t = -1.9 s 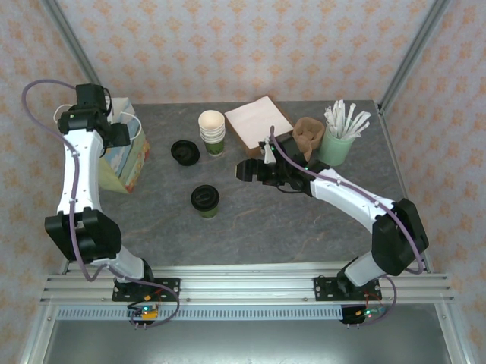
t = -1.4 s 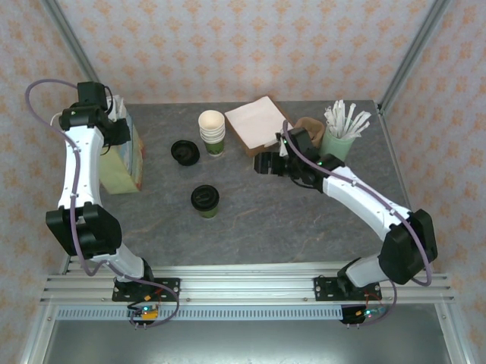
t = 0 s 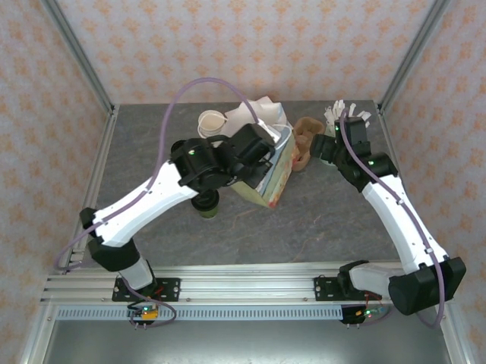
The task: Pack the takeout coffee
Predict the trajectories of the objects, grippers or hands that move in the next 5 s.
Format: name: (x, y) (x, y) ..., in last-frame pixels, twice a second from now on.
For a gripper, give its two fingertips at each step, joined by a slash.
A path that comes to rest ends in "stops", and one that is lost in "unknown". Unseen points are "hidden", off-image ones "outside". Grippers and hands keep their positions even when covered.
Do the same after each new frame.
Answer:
paper bag with handles: (260, 154) (251, 163) (243, 172) stops
robot's left gripper: (257, 159)/(258, 159) (257, 174)/(257, 175) (248, 173)/(249, 174) (252, 172)/(267, 184) (233, 142)/(254, 153) (228, 143)/(249, 154) (228, 144)/(248, 156) (229, 145)/(248, 157) (226, 145)/(246, 156) stops
robot's right gripper: (319, 143)/(345, 150) (320, 149)/(346, 155) (312, 151)/(336, 156) (303, 152)/(322, 157) (300, 137)/(312, 140) (298, 136)/(310, 139) stops

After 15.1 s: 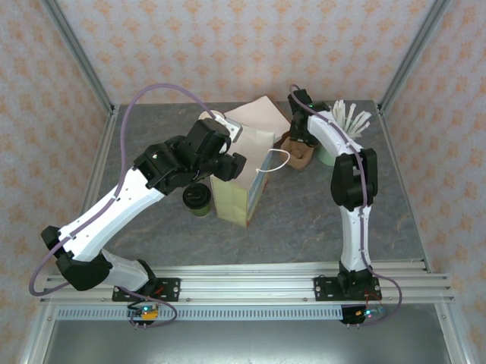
brown pulp cup carrier: (303, 139) (304, 139) (306, 147) (307, 150) (307, 150) (305, 150) (306, 150) (307, 149) (308, 146) (310, 141) (312, 135)
stack of brown cup carriers: (303, 141) (304, 141) (306, 150) (307, 153) stops
robot's left gripper: (220, 149)/(239, 159) (220, 149)/(239, 159) (218, 149)/(237, 159) (218, 149)/(237, 159) (220, 150)/(239, 160) (220, 150)/(239, 160) (220, 149)/(239, 159) (220, 149)/(239, 159) (220, 149)/(239, 159) (222, 149)/(241, 159) (247, 144)/(264, 154)
robot's right gripper: (299, 138)/(310, 140) (301, 138)/(308, 140) (304, 146)/(308, 146) (304, 149)/(308, 149) (302, 146)/(313, 148) (300, 145)/(311, 147) (302, 147)/(311, 148) (304, 146)/(309, 147) (306, 142)/(310, 143) (306, 137)/(311, 138) (308, 133)/(312, 134)

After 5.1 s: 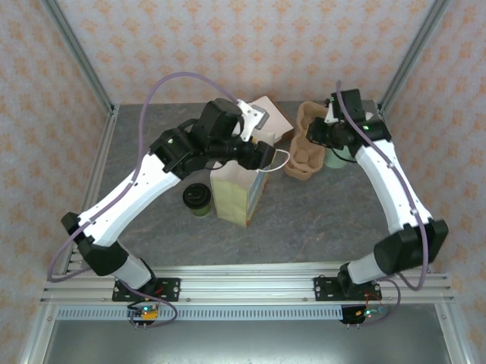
brown pulp cup carrier: (312, 133) (314, 135) (316, 135) (316, 135) (312, 174) (310, 217) (311, 223) (311, 223) (311, 223) (311, 221) (314, 220)
robot's left gripper: (255, 142)/(272, 151) (295, 128)/(309, 135) (291, 132)/(302, 137) (290, 132)/(301, 136) (291, 135)/(302, 139) (289, 133)/(300, 137) (292, 124)/(304, 129) (272, 118)/(287, 125) (268, 139)/(281, 148) (264, 144)/(277, 153) (264, 145)/(277, 154)
robot's right gripper: (311, 134)/(316, 135) (320, 136)/(324, 138) (319, 134)/(323, 137) (319, 135)/(322, 137) (319, 133)/(323, 135) (312, 156)/(322, 160) (314, 189)/(331, 194) (304, 163)/(320, 167) (319, 206)/(340, 213) (316, 202)/(335, 213) (320, 201)/(339, 213)

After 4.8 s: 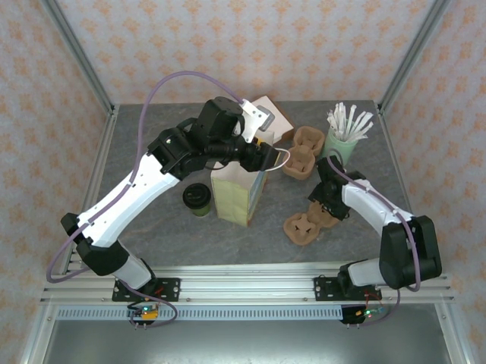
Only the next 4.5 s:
brown pulp cup carrier: (313, 220) (314, 220) (316, 220) (314, 189) (313, 143) (316, 134) stops
robot's left gripper: (264, 144)/(277, 153) (264, 144)/(278, 154) (264, 146)/(277, 155) (264, 143)/(277, 153) (278, 134)/(288, 143) (286, 141)/(294, 147) (288, 140)/(294, 144) (289, 140)/(294, 143) (297, 142)/(297, 143) (293, 139)/(293, 140)
robot's right gripper: (319, 200)/(337, 212) (319, 204)/(338, 216) (322, 205)/(334, 213) (322, 173)/(335, 181) (325, 129)/(332, 137) (332, 121)/(337, 126) (333, 120)/(338, 123) (332, 121)/(338, 124) (334, 121)/(340, 125) (335, 125)/(340, 131)

